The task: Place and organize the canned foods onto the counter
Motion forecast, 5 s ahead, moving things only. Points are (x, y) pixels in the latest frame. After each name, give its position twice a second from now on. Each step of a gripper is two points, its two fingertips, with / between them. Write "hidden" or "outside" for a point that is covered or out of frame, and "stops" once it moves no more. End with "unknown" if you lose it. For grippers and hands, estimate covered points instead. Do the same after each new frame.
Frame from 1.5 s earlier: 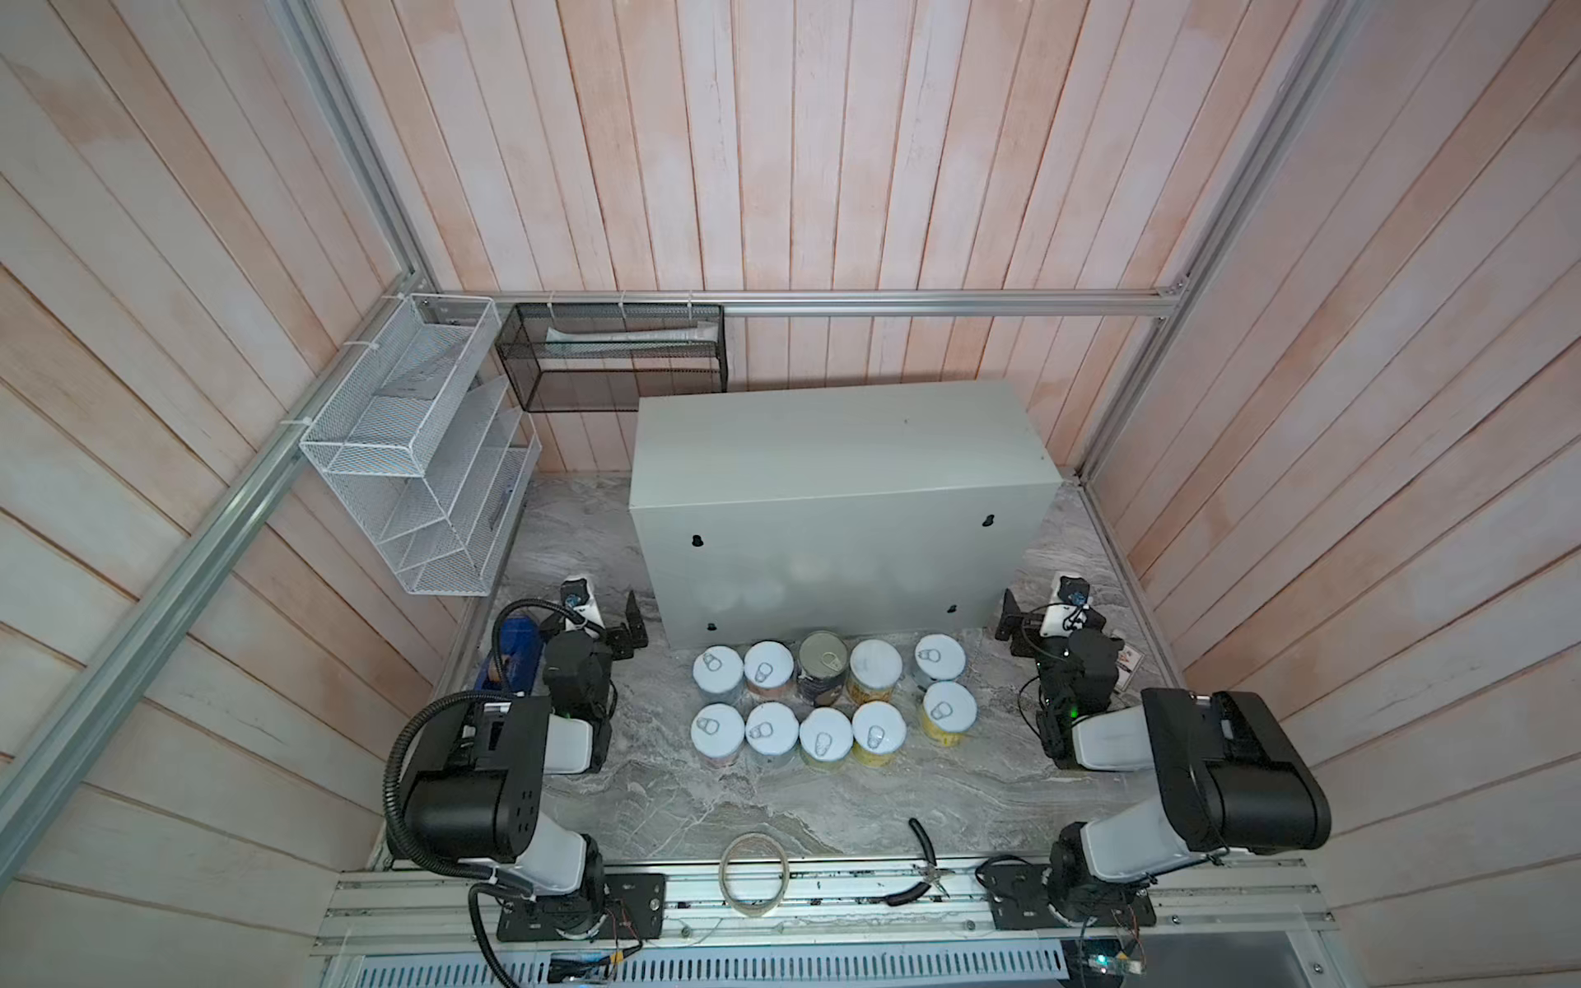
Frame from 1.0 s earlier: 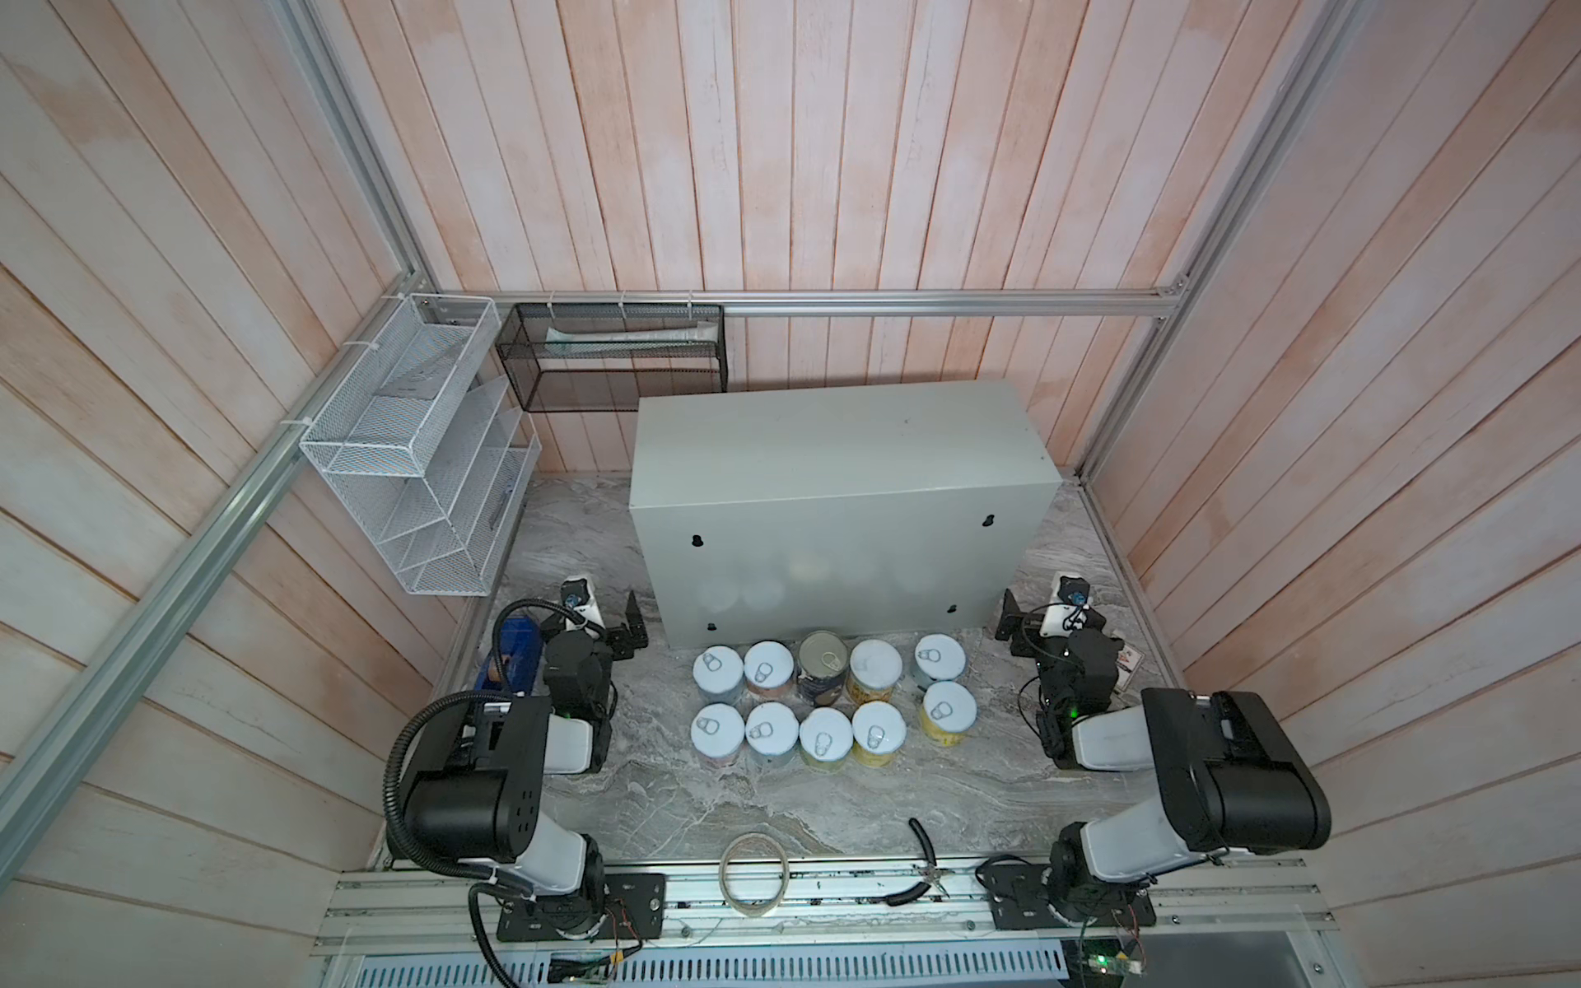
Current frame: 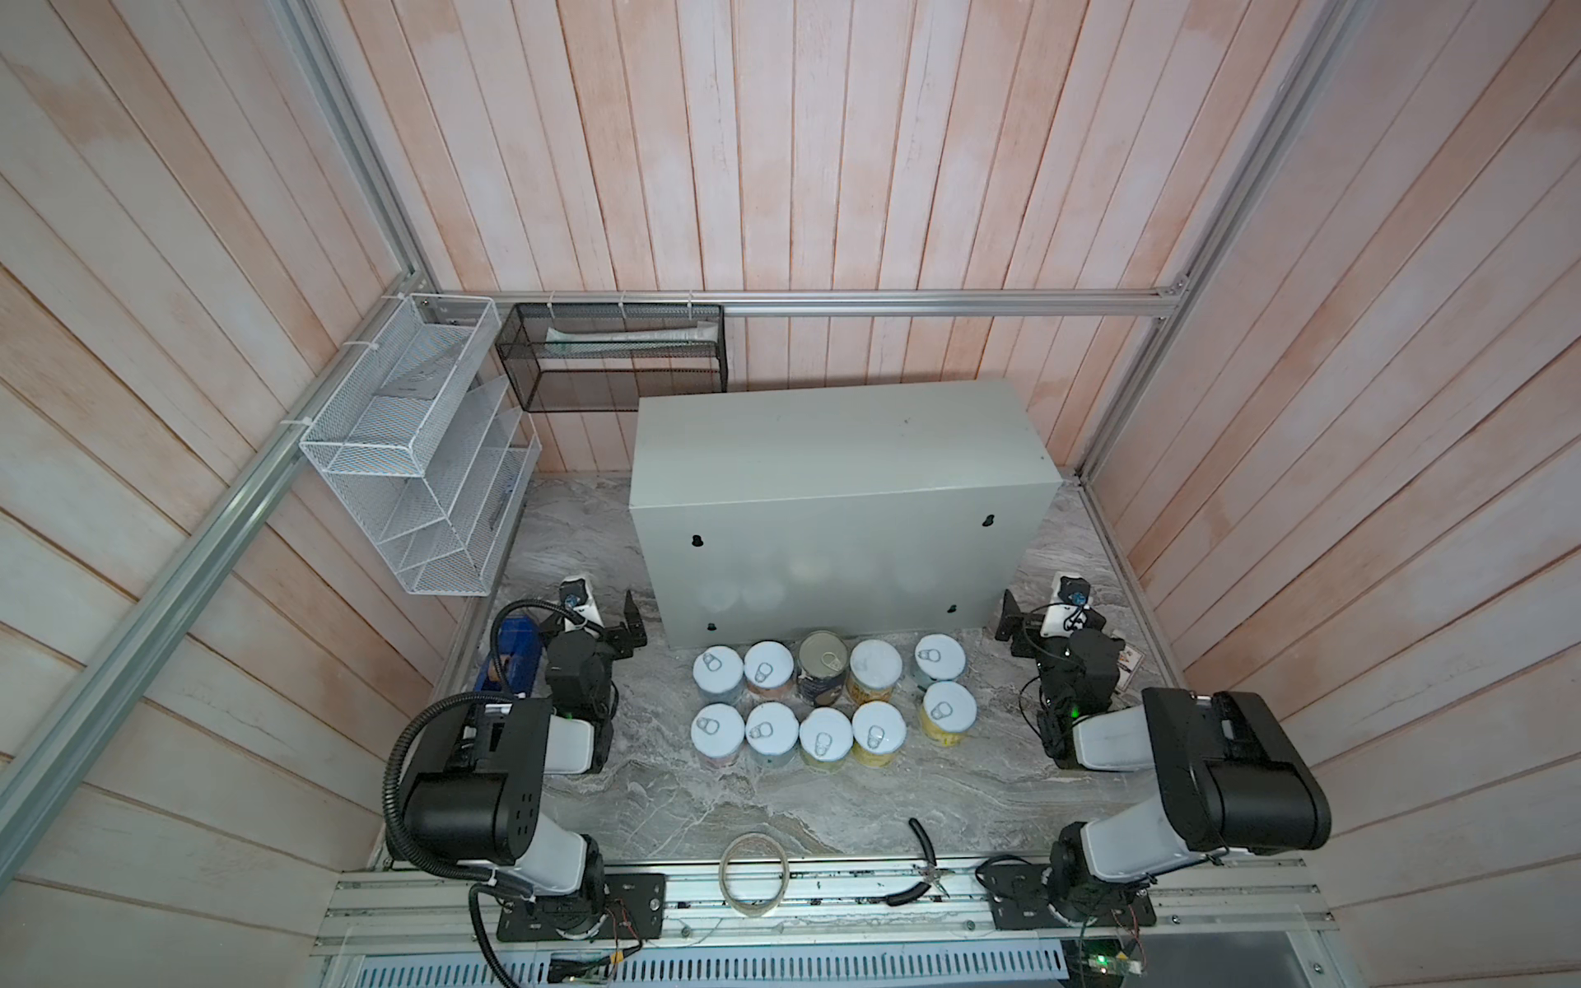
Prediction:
robot's left gripper: (568, 604)/(628, 594) (564, 604)/(624, 592) (575, 583)/(637, 572) (625, 646)/(686, 628) (649, 716)/(715, 703) (679, 751)/(745, 749) (682, 754)/(747, 751) (679, 748)/(741, 739) (675, 734)/(735, 723) (678, 731)/(730, 721) (674, 732)/(722, 724)
robot's right gripper: (1007, 594)/(1068, 599) (1047, 556)/(1111, 577) (1047, 570)/(1106, 601) (1024, 614)/(1079, 645) (1004, 614)/(1057, 640) (999, 614)/(1051, 639) stops

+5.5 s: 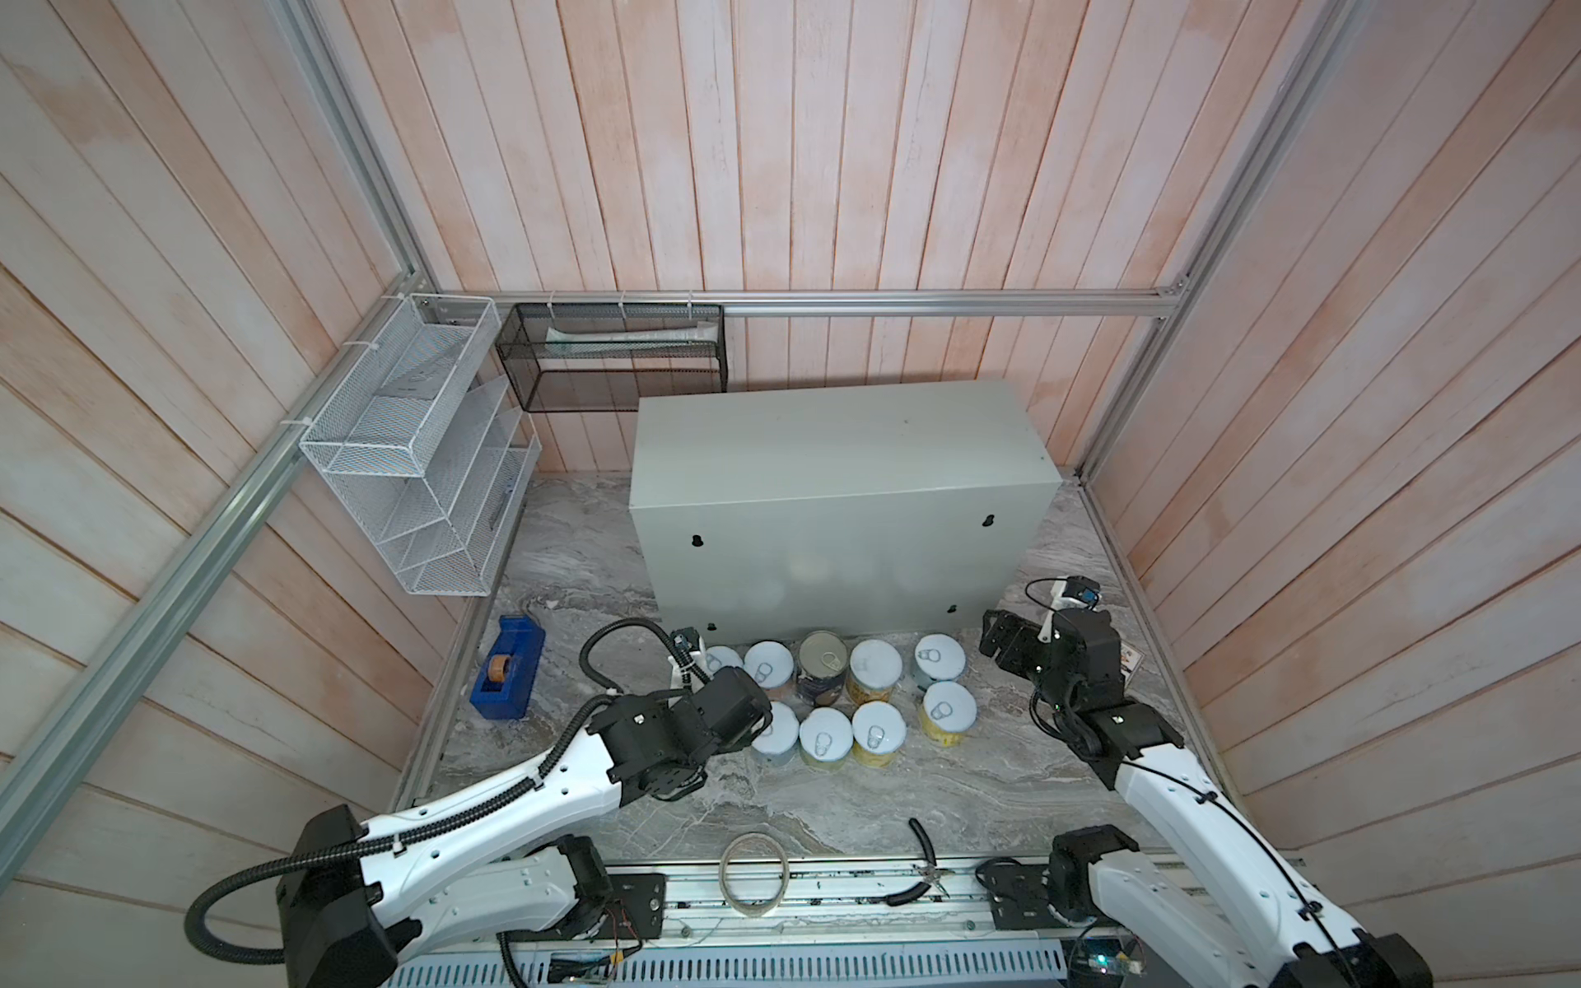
robot's left gripper: (685, 714)/(738, 706) (691, 656)/(751, 656) (690, 536)/(755, 539) (657, 470)/(722, 473) (656, 443)/(714, 443) (660, 432)/(716, 431) (655, 410)/(727, 408) (623, 386)/(704, 383) (578, 475)/(656, 464) (577, 518)/(648, 502) (584, 540)/(651, 524)
robot's right gripper: (988, 614)/(1040, 636) (989, 600)/(1041, 621) (995, 564)/(1047, 584) (1006, 513)/(1057, 534) (946, 478)/(1003, 484) (866, 489)/(923, 476) (843, 480)/(903, 462) (804, 476)/(851, 451) (725, 476)/(767, 447) (690, 463)/(733, 434) (680, 455)/(720, 428)

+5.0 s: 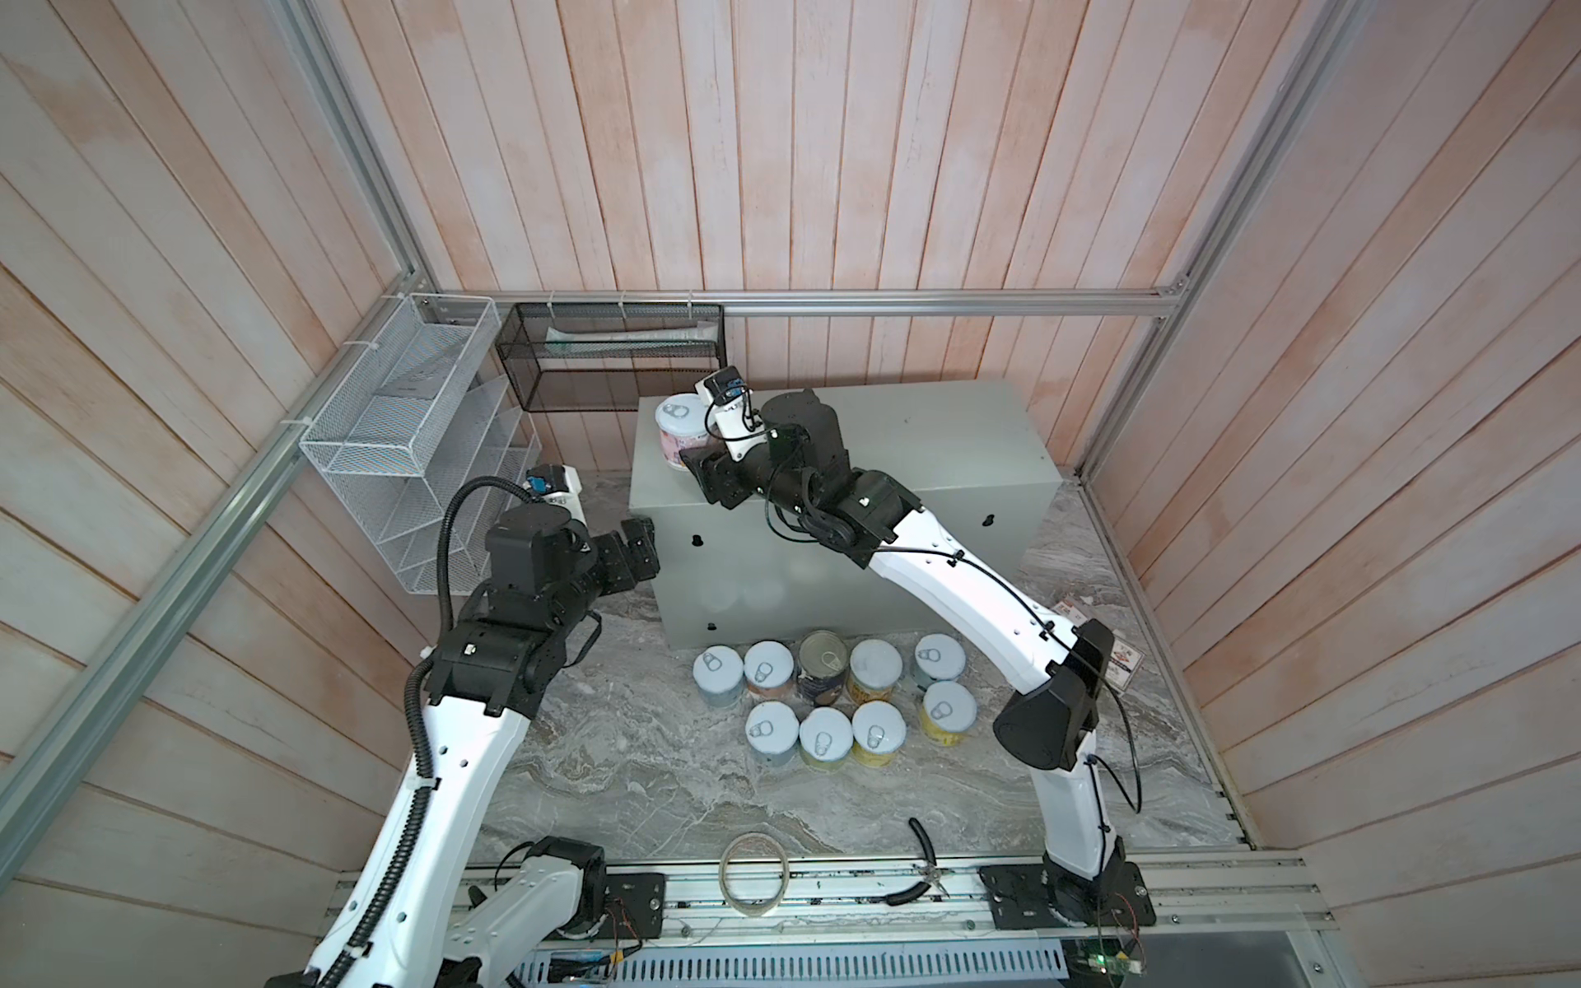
robot's left gripper: (584, 540)/(651, 524) (603, 566)/(663, 551) (611, 561)/(669, 545) (614, 563)/(671, 548) (613, 572)/(674, 556) (624, 601)/(688, 587) (672, 662)/(737, 654) (679, 689)/(743, 680) stops
robot's right gripper: (680, 455)/(720, 428) (680, 443)/(719, 418) (672, 434)/(711, 408) (664, 430)/(701, 404) (658, 429)/(699, 402) (697, 428)/(753, 393) (788, 530)/(845, 498) (893, 588)/(956, 570) (892, 609)/(954, 592) (889, 606)/(949, 591) (886, 597)/(944, 582)

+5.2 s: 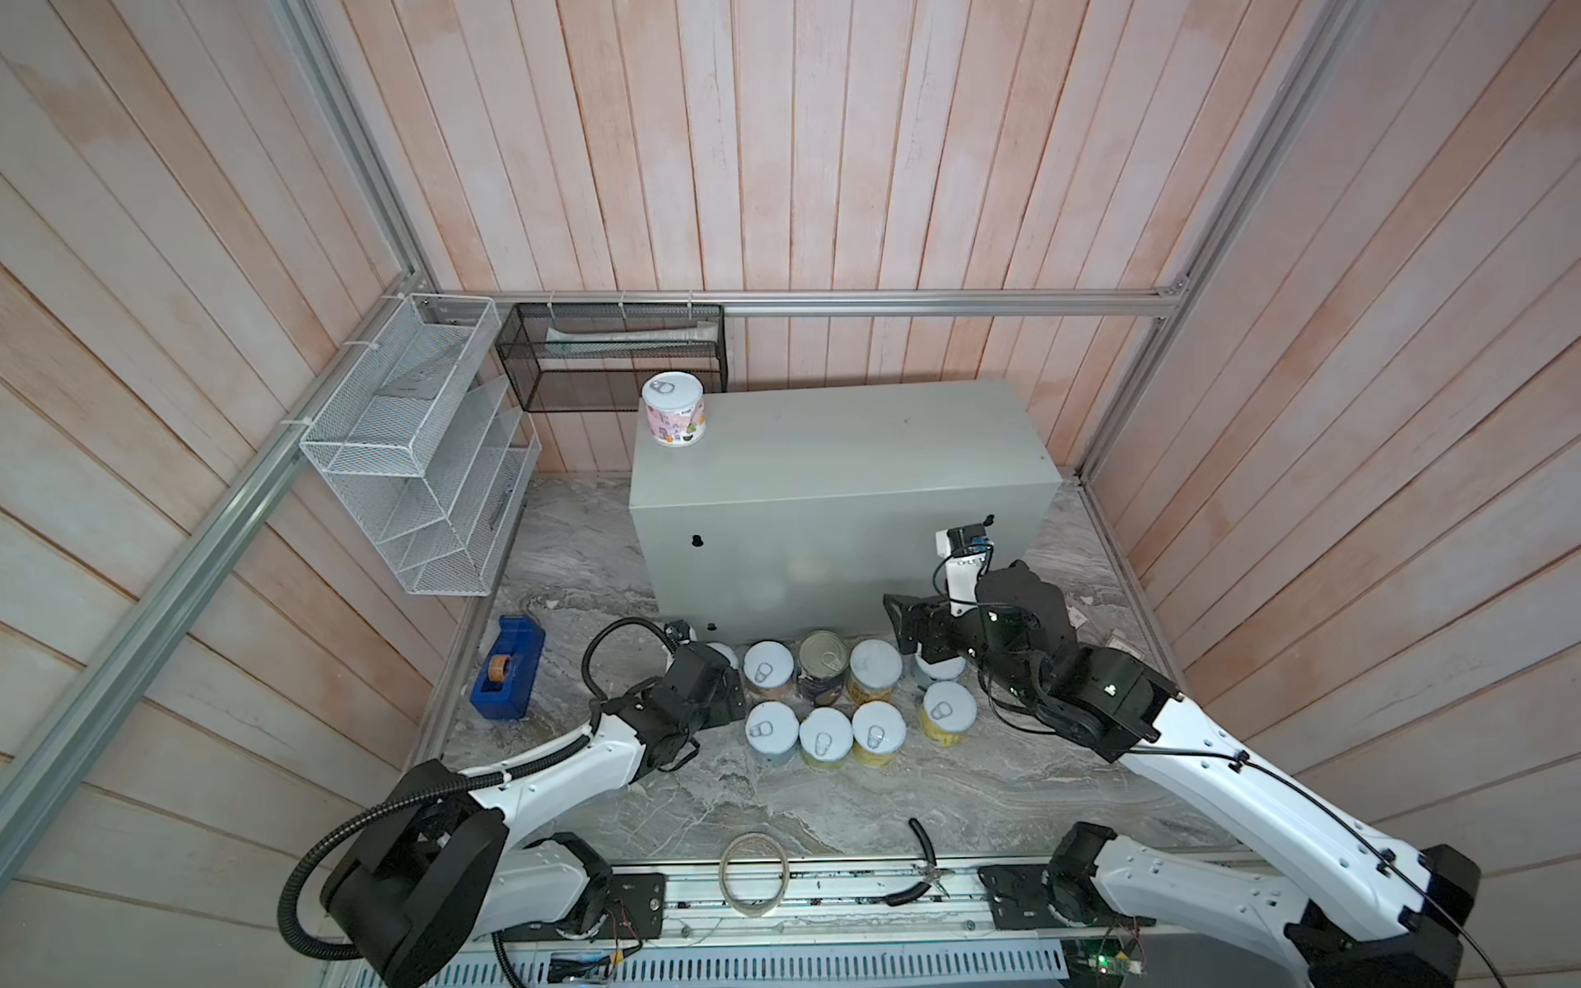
robot's left gripper: (680, 697)/(737, 686) (682, 685)/(738, 675) (686, 675)/(737, 667) (682, 672)/(727, 664) (679, 670)/(725, 663) (677, 670)/(721, 662) (684, 687)/(730, 685) (671, 663)/(724, 659) (661, 599)/(721, 598) (652, 502)/(717, 503) (648, 470)/(709, 471)
robot's right gripper: (887, 598)/(943, 585) (890, 594)/(946, 582) (889, 597)/(946, 586) (889, 598)/(945, 587) (888, 597)/(943, 585) (884, 599)/(937, 587) (882, 600)/(935, 587) (891, 584)/(945, 571) (905, 552)/(961, 539) (916, 514)/(976, 501) (937, 486)/(999, 476)

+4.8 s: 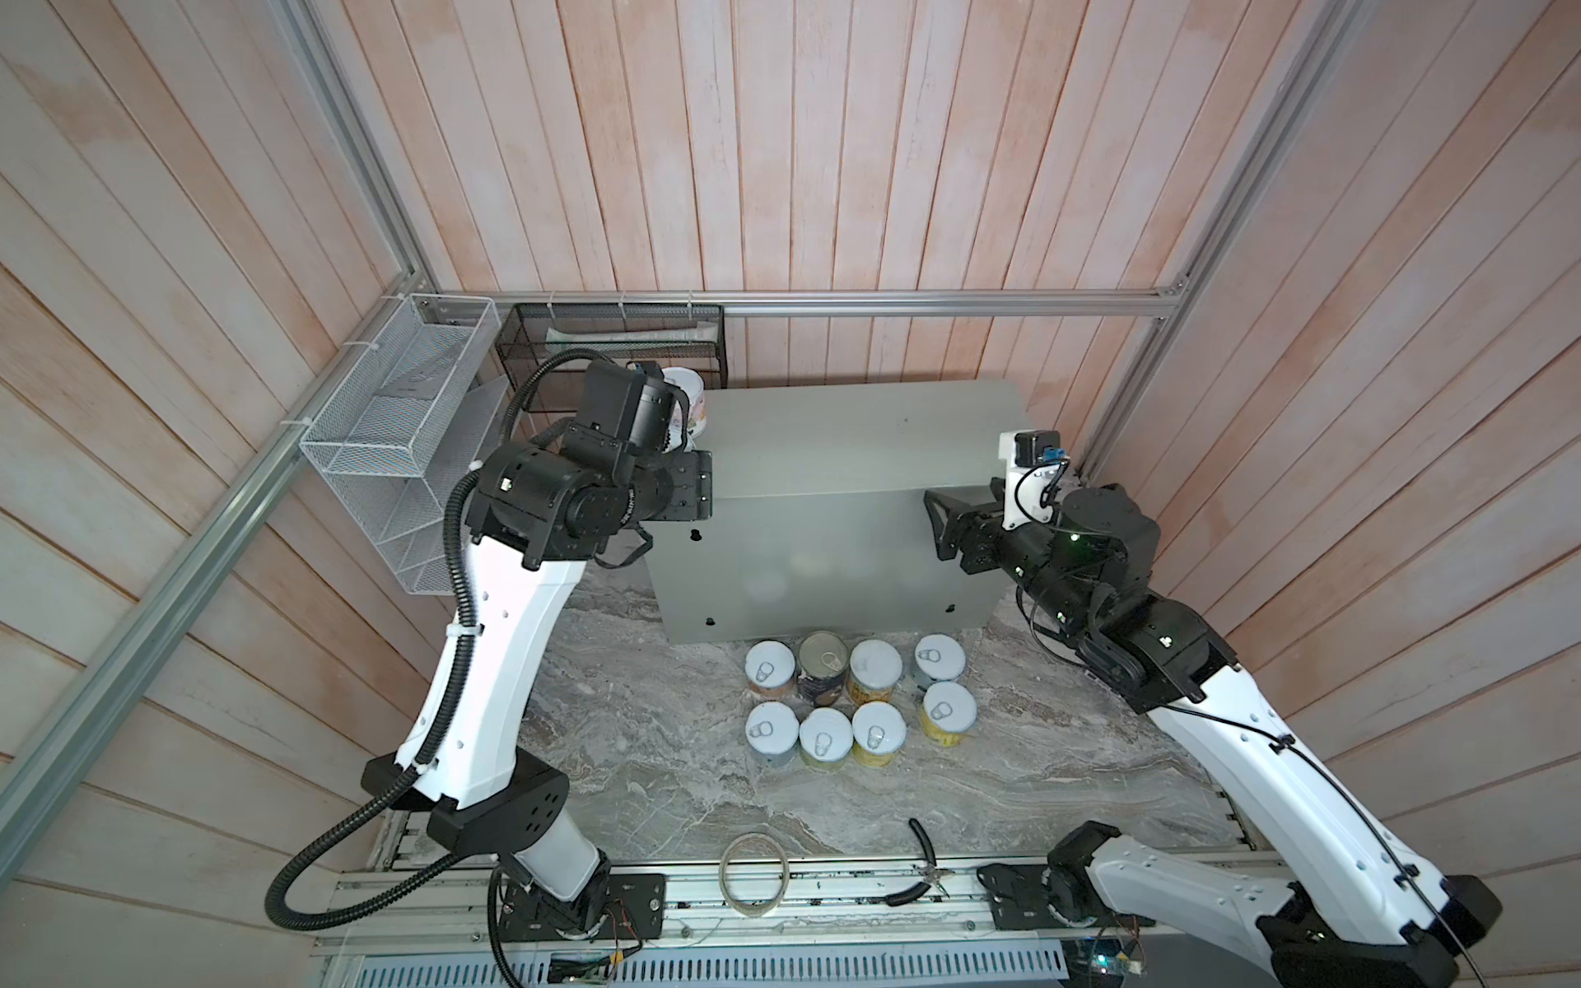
robot's left gripper: (642, 479)/(705, 480) (649, 465)/(707, 465) (646, 460)/(702, 459) (640, 446)/(713, 443) (617, 423)/(696, 418) (610, 474)/(675, 470) (647, 561)/(720, 565) (636, 627)/(706, 624) (684, 670)/(749, 671) (695, 674)/(756, 673) (705, 676)/(765, 676)
robot's right gripper: (927, 495)/(988, 484) (938, 482)/(1000, 473) (941, 479)/(1003, 471) (938, 484)/(999, 476) (934, 485)/(993, 477) (932, 473)/(985, 465) (925, 543)/(979, 537) (930, 660)/(985, 665) (922, 705)/(979, 714) (921, 712)/(972, 719) (915, 710)/(967, 717)

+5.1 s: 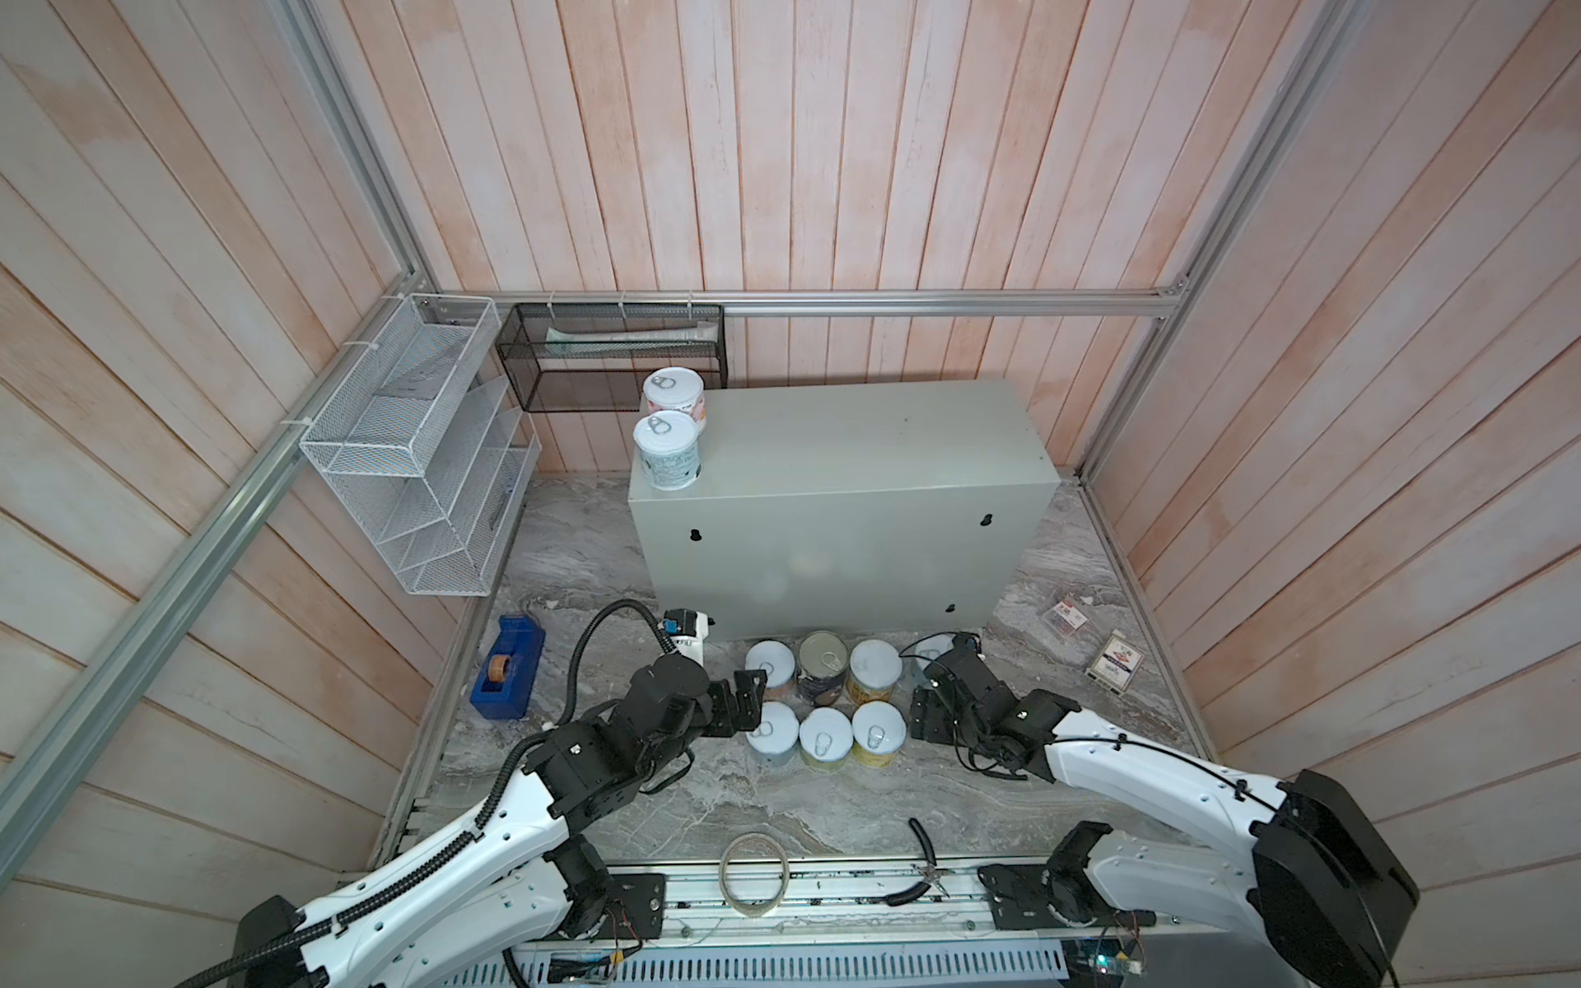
yellow-labelled can: hidden hidden hidden (941, 682) (910, 597) (851, 496) (825, 445) (805, 432) stops
robot's left gripper: (705, 677)/(765, 677) (707, 677)/(767, 676) (707, 678)/(766, 678) (702, 682)/(762, 685) (701, 678)/(761, 681) (705, 669)/(766, 677) (710, 649)/(770, 658) stops
robot's right gripper: (914, 709)/(966, 716) (913, 708)/(963, 715) (917, 710)/(963, 716) (919, 694)/(966, 699) (887, 602)/(935, 596) (824, 513)/(873, 492) (792, 453)/(841, 431) (777, 443)/(823, 423) (777, 443)/(823, 422) (783, 449)/(830, 431) (783, 441)/(838, 421)

